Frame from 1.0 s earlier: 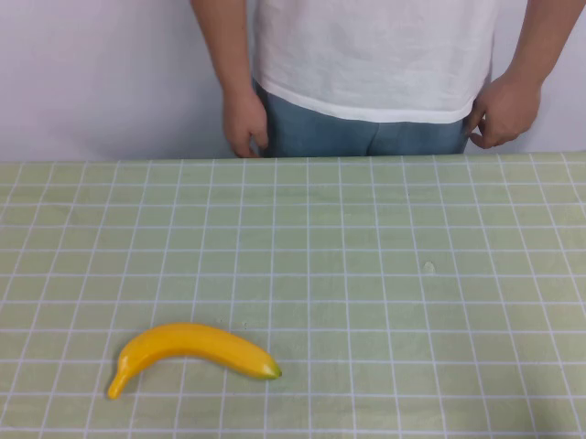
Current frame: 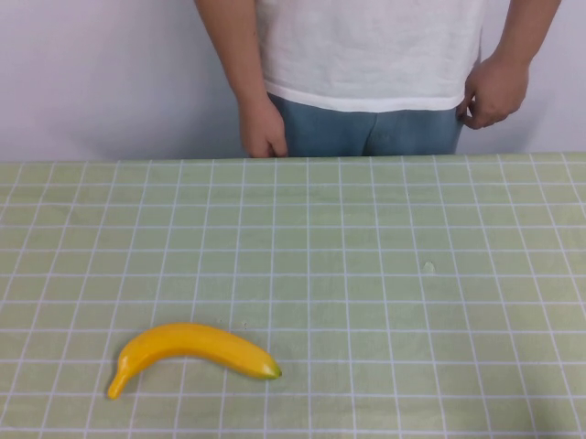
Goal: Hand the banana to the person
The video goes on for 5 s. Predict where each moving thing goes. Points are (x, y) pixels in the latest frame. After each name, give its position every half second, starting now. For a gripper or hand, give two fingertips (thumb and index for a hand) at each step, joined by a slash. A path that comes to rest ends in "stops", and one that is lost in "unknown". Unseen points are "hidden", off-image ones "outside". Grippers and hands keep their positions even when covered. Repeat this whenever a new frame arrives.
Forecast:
yellow banana: (190, 347) (190, 347) (190, 347) (190, 347) (190, 347) (190, 347) (191, 347) (189, 326) (183, 235) (212, 154) (289, 163)
hand on the left: (283, 155)/(270, 162) (284, 155)/(271, 162) (285, 155)/(273, 162) (287, 155)/(274, 162) (287, 155)/(274, 162) (287, 155)/(274, 162) (288, 151)/(285, 158) (277, 152)/(310, 190) (243, 162)/(314, 250) (225, 165)/(300, 253) (223, 169)/(296, 230)
hand on the right: (459, 114)/(462, 119) (460, 115)/(464, 119) (461, 116)/(465, 120) (462, 117)/(466, 121) (462, 116)/(466, 120) (462, 115)/(467, 119) (462, 115)/(466, 119) (462, 116)/(466, 119) (463, 114)/(468, 117) stops
robot's left gripper: outside outside outside outside outside (103, 282)/(130, 310) (141, 320)/(161, 354) (149, 354)/(161, 373) (111, 254)/(127, 276) (156, 125)/(179, 141) (262, 177)/(282, 191)

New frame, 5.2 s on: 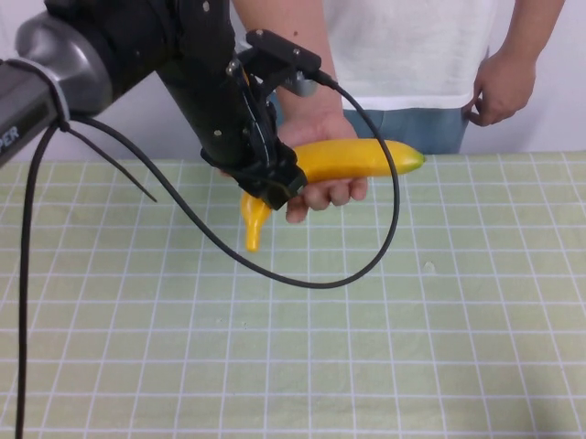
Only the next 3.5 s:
hand on the left: (223, 171)/(294, 221) (225, 179)/(294, 195) (228, 186)/(294, 168) (229, 187)/(294, 162) stops
robot's left gripper: (258, 188)/(277, 203) (229, 163)/(273, 194) (151, 138)/(176, 155) (46, 409)/(47, 409) (13, 428)/(13, 428) (7, 308)/(8, 308) outside outside

